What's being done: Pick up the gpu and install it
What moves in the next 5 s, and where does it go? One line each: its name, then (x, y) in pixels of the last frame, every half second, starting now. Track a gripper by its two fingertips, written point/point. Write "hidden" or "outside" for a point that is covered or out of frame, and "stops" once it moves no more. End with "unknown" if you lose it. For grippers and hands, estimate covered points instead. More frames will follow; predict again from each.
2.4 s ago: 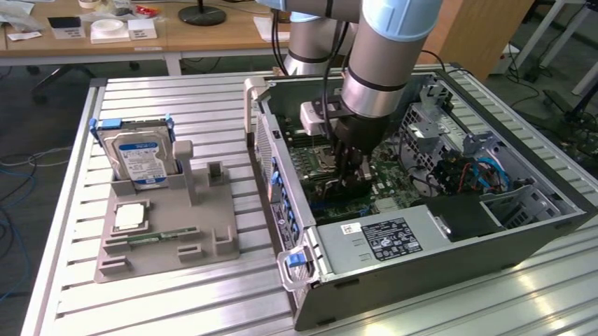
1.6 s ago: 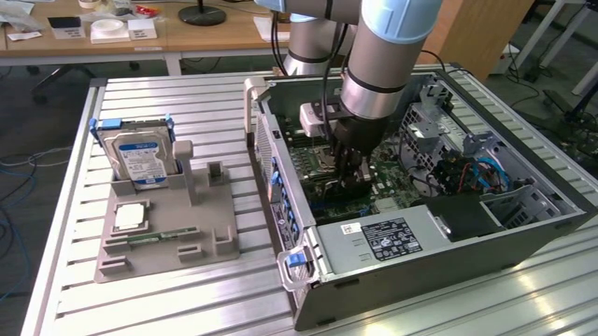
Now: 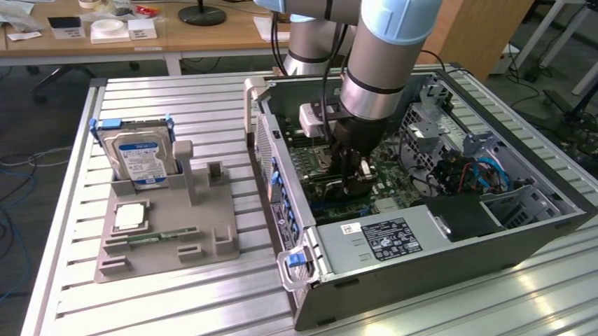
gripper: (335, 176)/(342, 195) (335, 174)/(343, 195) (336, 168)/(345, 189) (338, 160)/(348, 182) (340, 153)/(350, 175) (341, 149)/(351, 171) (343, 145)/(353, 167) stops

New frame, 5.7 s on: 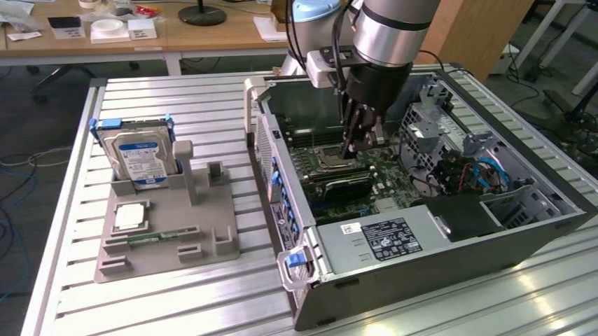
gripper: (346, 155)/(348, 158) (347, 156)/(347, 156) (347, 158)/(347, 159) (345, 162)/(345, 162) (345, 165)/(345, 165) (344, 165)/(344, 166) (343, 169)/(343, 169) (341, 171)/(341, 171) (340, 174)/(340, 174) stops

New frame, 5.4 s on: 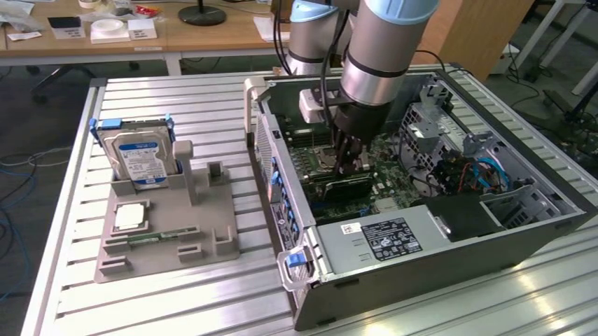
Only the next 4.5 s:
gripper: (339, 176)/(339, 176) (338, 178)/(338, 178) (338, 178)/(338, 179) (338, 179)/(338, 179) (337, 179)/(337, 179) (337, 179)/(337, 179) (338, 175)/(338, 175) (340, 169)/(340, 169) (342, 162)/(342, 163) (343, 158)/(343, 158)

